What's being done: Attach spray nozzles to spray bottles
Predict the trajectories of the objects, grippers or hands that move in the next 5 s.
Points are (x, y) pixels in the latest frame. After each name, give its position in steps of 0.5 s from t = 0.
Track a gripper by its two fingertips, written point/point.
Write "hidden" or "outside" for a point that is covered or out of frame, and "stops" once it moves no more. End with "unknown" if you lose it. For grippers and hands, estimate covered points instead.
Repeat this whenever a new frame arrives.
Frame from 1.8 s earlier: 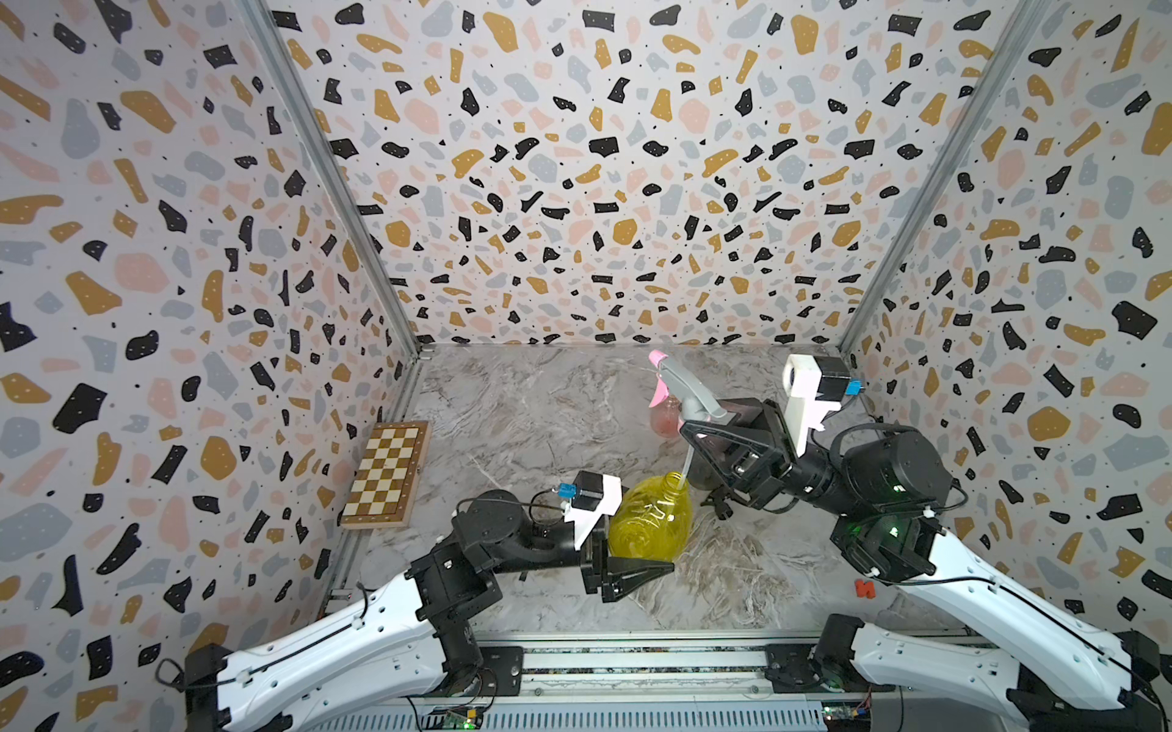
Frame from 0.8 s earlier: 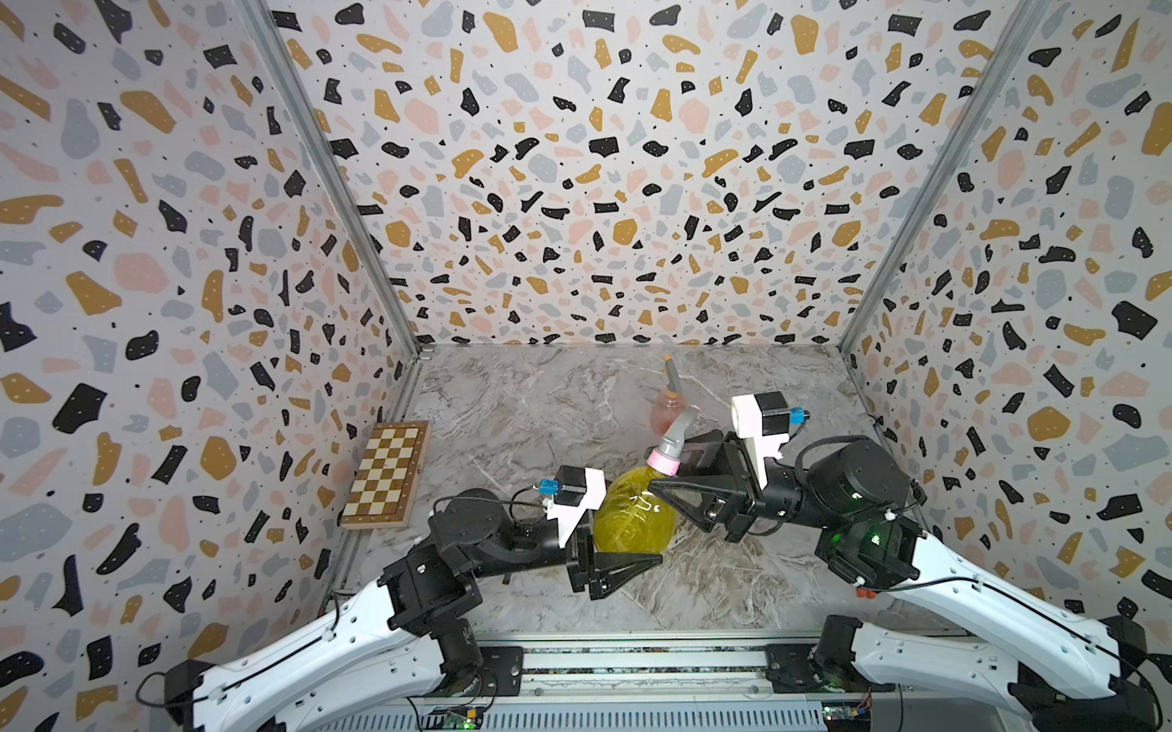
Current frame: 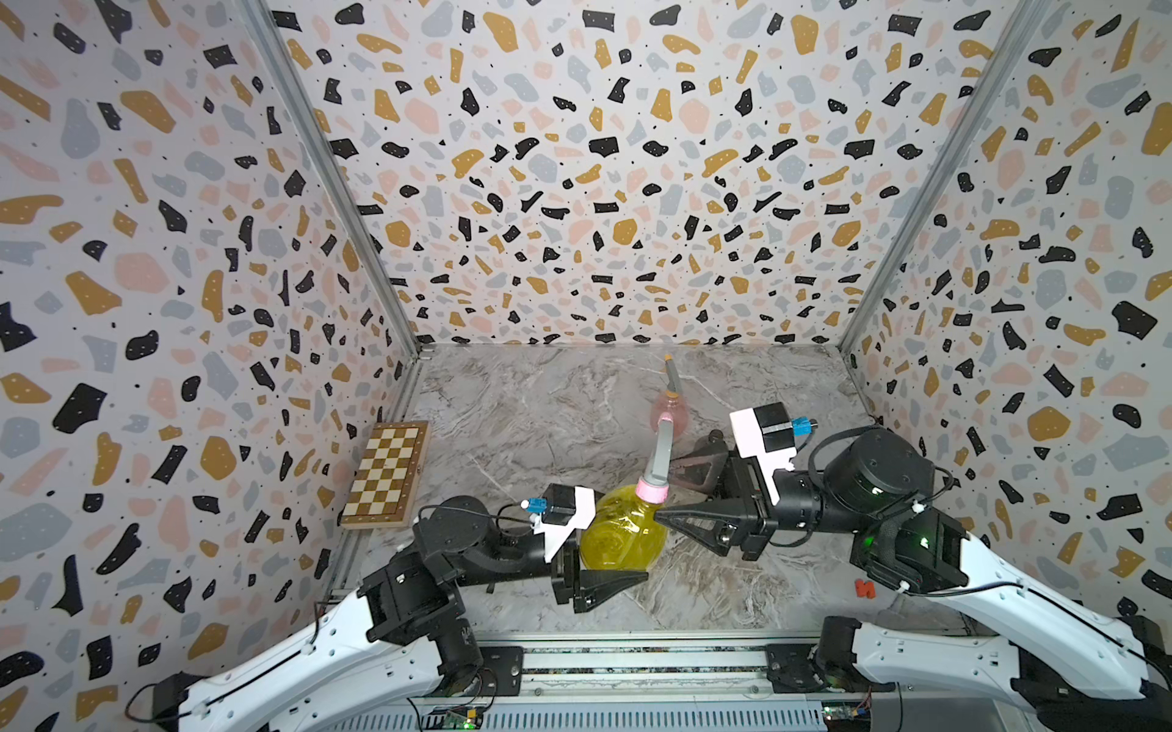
yellow translucent spray bottle: (623, 533) (617, 544) (611, 552) (608, 556) (605, 552) (602, 546) (600, 545) (598, 543) (595, 541) (590, 540) (585, 541)
grey and pink spray nozzle: (659, 456) (652, 474) (665, 493) (675, 508) (676, 513) (672, 514) (672, 516) (671, 513) (666, 506) stops
robot's left gripper: (637, 511)/(646, 574) (633, 516)/(641, 580) (623, 517)/(630, 584) (626, 539)/(626, 608) (620, 525)/(626, 592) (616, 522)/(624, 587) (614, 521)/(622, 587) (613, 521)/(621, 587) (613, 521)/(622, 585) (604, 522)/(614, 584) (596, 522)/(605, 585)
robot's right gripper: (655, 512)/(651, 472) (646, 522)/(645, 491) (676, 542)/(673, 479) (686, 538)/(684, 457) (660, 533)/(658, 490) (656, 500)/(655, 487) (648, 514)/(650, 464) (670, 514)/(669, 486) (668, 508)/(667, 497) stops

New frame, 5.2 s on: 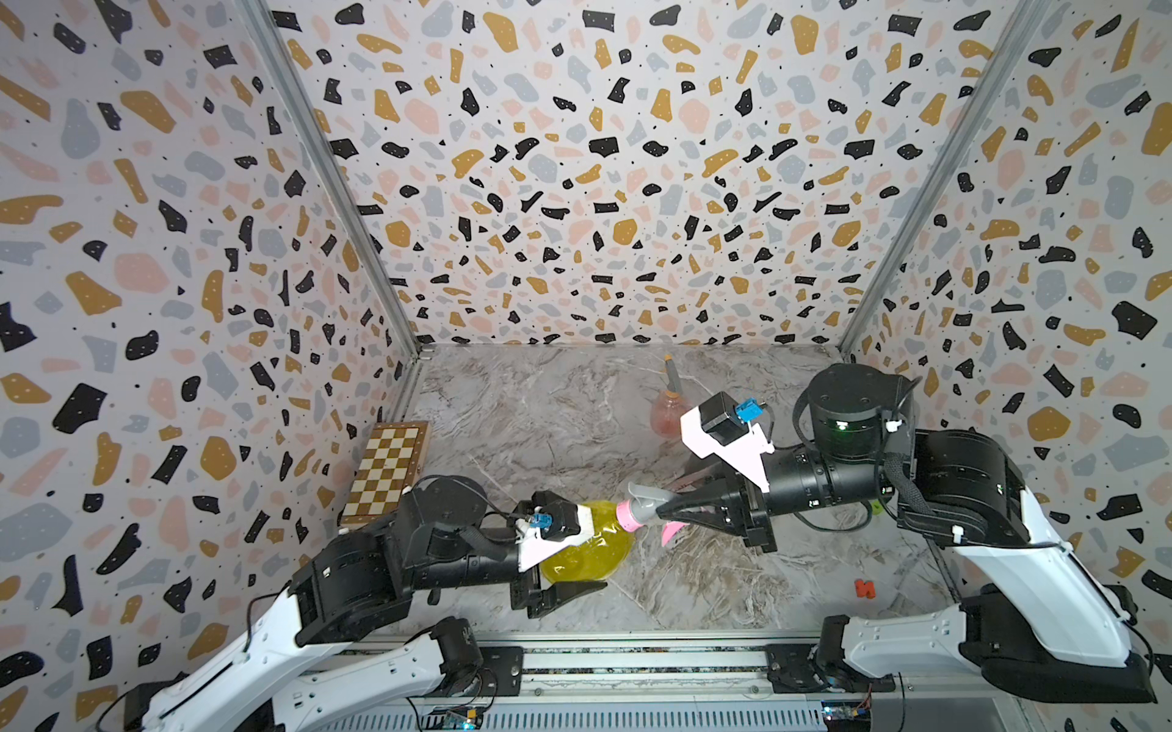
yellow translucent spray bottle: (584, 542) (584, 542) (593, 528) (600, 519) (603, 518) (604, 520) (604, 523) (598, 529) (594, 534) (590, 529) (588, 518)
grey and pink spray nozzle: (657, 507) (654, 512) (658, 488) (662, 474) (664, 473) (665, 468) (667, 461) (653, 480) (650, 482) (646, 477) (641, 467)
robot's left gripper: (594, 521)/(603, 585) (595, 518)/(605, 582) (610, 502)/(625, 563) (616, 496)/(634, 554) (617, 497)/(634, 555) (617, 498)/(634, 556) (615, 504)/(631, 563) (610, 511)/(625, 569) (602, 514)/(617, 574) stops
robot's right gripper: (659, 508)/(659, 497) (659, 524)/(658, 485) (681, 532)/(678, 464) (659, 514)/(659, 457) (650, 491)/(651, 467) (654, 484)/(655, 471) (660, 473)/(660, 462) (646, 489)/(647, 479) (647, 491)/(647, 480) (646, 508)/(645, 497) (639, 513)/(639, 502)

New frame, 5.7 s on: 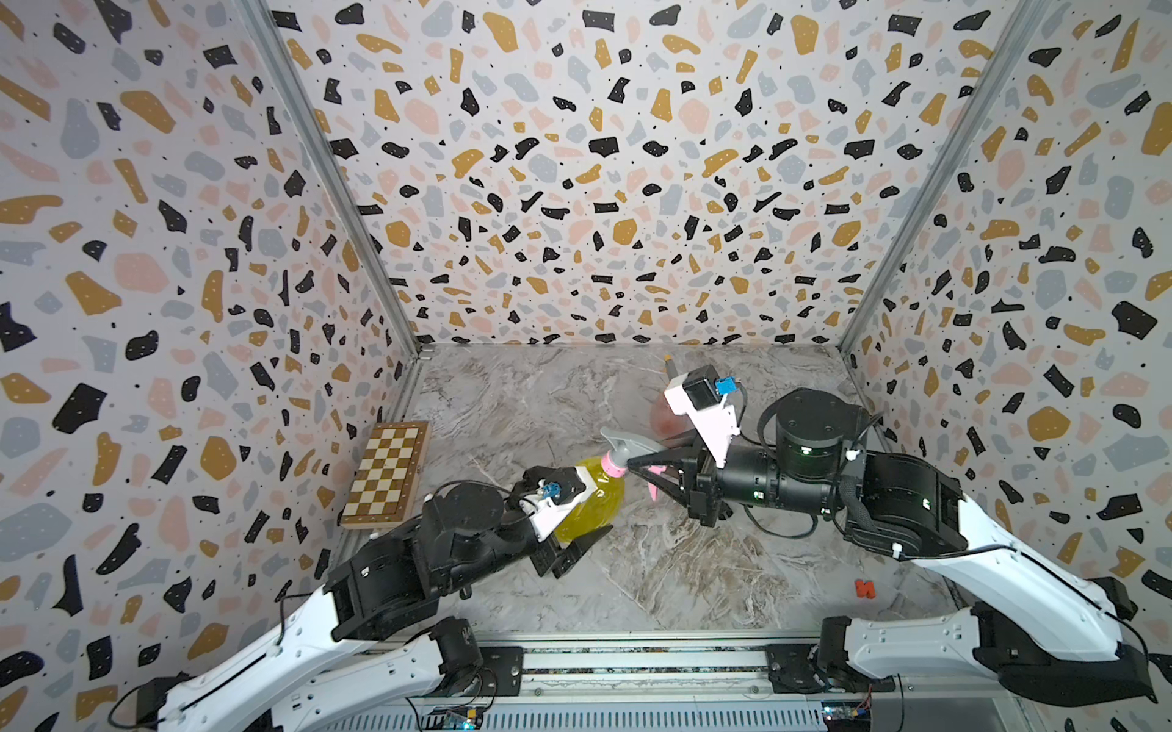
yellow translucent spray bottle: (584, 501) (584, 486) (587, 473) (592, 473) (594, 480) (595, 487) (583, 498) (584, 520) (605, 528) (604, 538) (602, 548)
grey and pink spray nozzle: (635, 452) (629, 442) (631, 423) (639, 413) (641, 426) (641, 443) (624, 443) (618, 482) (646, 490) (650, 499) (653, 507)
robot's left gripper: (584, 479)/(611, 528) (570, 467)/(605, 505) (576, 458)/(614, 493) (583, 455)/(619, 494) (597, 471)/(628, 515) (598, 467)/(629, 512) (585, 466)/(616, 515) (610, 493)/(628, 552) (625, 499)/(642, 556) (625, 504)/(642, 560) (622, 515)/(635, 574)
robot's right gripper: (622, 471)/(626, 464) (614, 448)/(620, 444) (600, 466)/(620, 451) (622, 469)/(649, 437) (631, 479)/(647, 437) (616, 547)/(620, 485) (653, 586)/(652, 518) (661, 562)/(666, 491) (638, 527)/(649, 466) (626, 495)/(631, 480) (636, 493)/(640, 477)

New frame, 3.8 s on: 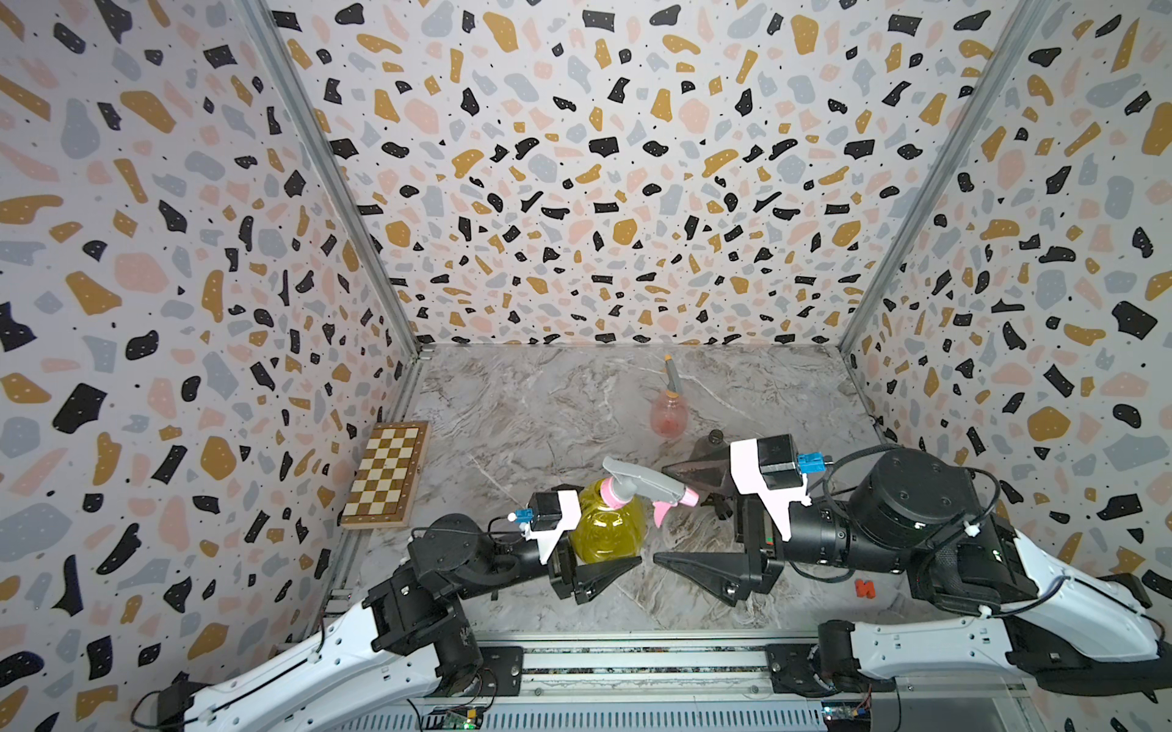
yellow translucent spray bottle: (606, 523) (604, 534) (602, 544) (601, 554) (602, 564) (599, 532) (599, 492) stops
grey and pink spray nozzle: (645, 487) (648, 495) (652, 504) (656, 512) (654, 522) (647, 489) (639, 451) (635, 439) stops
robot's left gripper: (623, 498)/(640, 556) (625, 502)/(642, 558) (625, 506)/(641, 563) (617, 536)/(624, 598) (621, 556)/(620, 621) (601, 504)/(621, 558) (586, 468)/(619, 508) stops
robot's right gripper: (654, 556)/(662, 475) (621, 507)/(630, 478) (633, 479)/(638, 464) (637, 524)/(638, 506) (642, 549)/(639, 529) (621, 498)/(625, 483) (611, 455)/(620, 447) (608, 439)/(618, 433) stops

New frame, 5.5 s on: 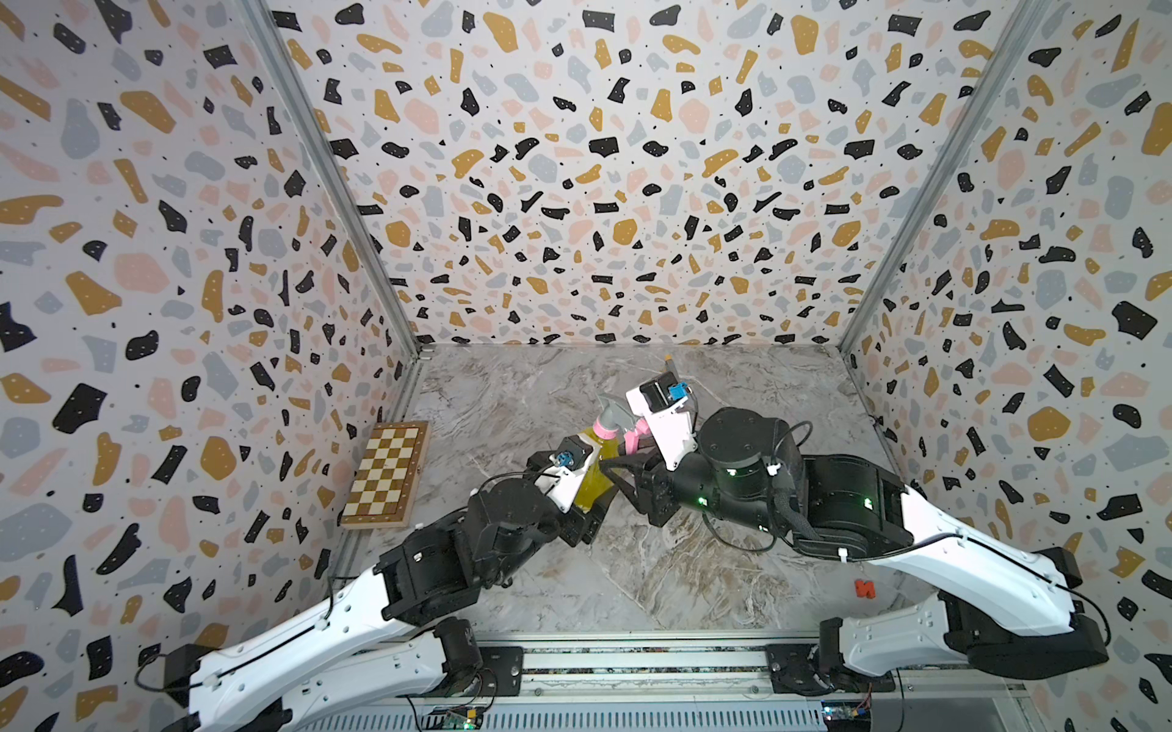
yellow translucent spray bottle: (590, 470) (590, 468) (588, 491) (629, 552) (632, 573) (632, 576) (630, 575) (627, 567) (620, 529) (615, 512) (608, 518)
grey and pink spray nozzle: (619, 423) (617, 419) (614, 448) (637, 503) (637, 519) (639, 523) (639, 522) (634, 514) (626, 482) (620, 462) (616, 469)
robot's left gripper: (575, 454)/(616, 485) (573, 451)/(614, 482) (590, 462)/(624, 504) (654, 535)/(652, 596) (660, 559)/(646, 623) (658, 562)/(644, 626) (656, 558)/(645, 622) (652, 548)/(646, 612) (633, 501)/(648, 557) (619, 485)/(643, 533) (617, 489)/(638, 542)
robot's right gripper: (602, 462)/(620, 449) (602, 474)/(631, 448) (659, 525)/(672, 482) (669, 562)/(667, 500) (657, 558)/(652, 502) (651, 557)/(641, 510) (645, 554)/(636, 516) (642, 542)/(636, 516) (627, 505)/(630, 484) (617, 480)/(626, 464) (609, 495)/(618, 475)

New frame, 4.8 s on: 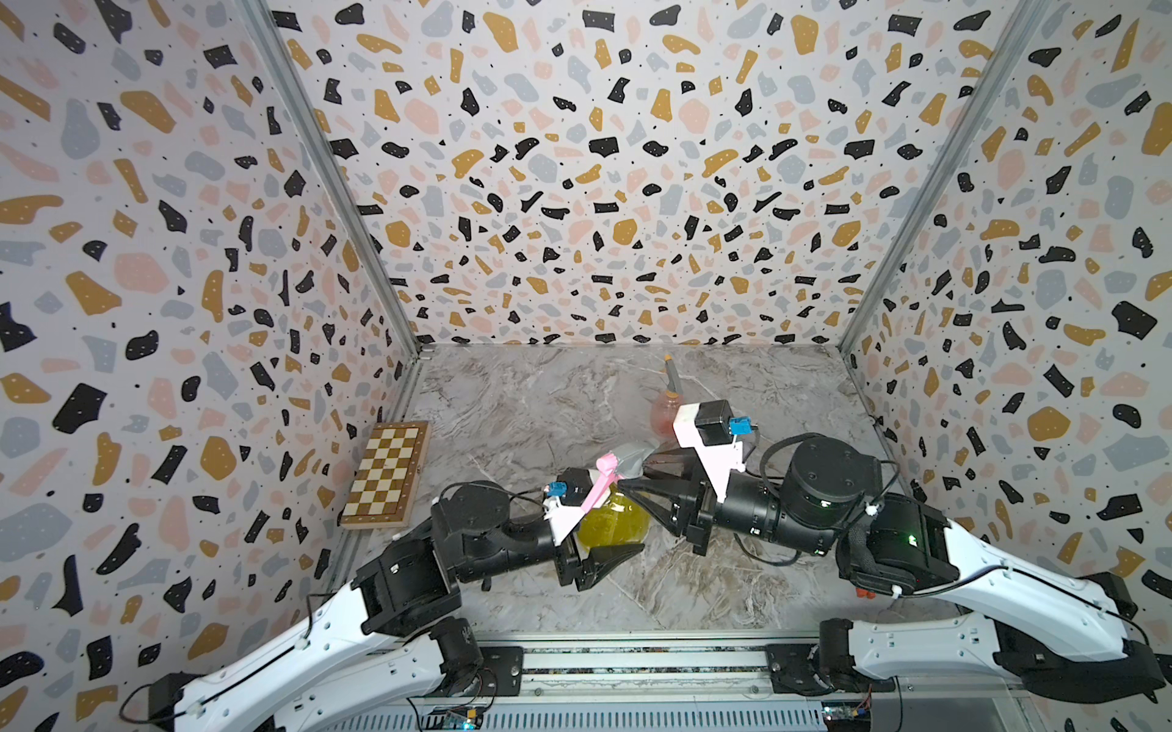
yellow translucent spray bottle: (610, 516) (605, 521) (606, 523) (606, 534) (616, 563) (621, 571) (623, 571) (624, 568) (619, 556) (607, 522) (601, 503)
grey and pink spray nozzle: (617, 467) (614, 473) (615, 477) (599, 491) (613, 510) (619, 514) (622, 513) (622, 512) (619, 502) (613, 471) (612, 453)
robot's left gripper: (618, 489)/(640, 541) (614, 490)/(635, 543) (619, 492)/(637, 548) (624, 497)/(635, 561) (647, 545)/(637, 614) (652, 552)/(638, 621) (653, 551)/(639, 620) (652, 545)/(642, 613) (643, 531)/(640, 599) (620, 491)/(638, 549) (604, 470)/(633, 515)
robot's right gripper: (614, 492)/(622, 473) (604, 496)/(615, 476) (611, 503)/(623, 475) (650, 550)/(658, 488) (665, 560)/(648, 496) (656, 560)/(633, 497) (640, 551)/(621, 501) (636, 548)/(621, 510) (623, 541)/(616, 512) (603, 501)/(609, 479) (597, 456)/(613, 445)

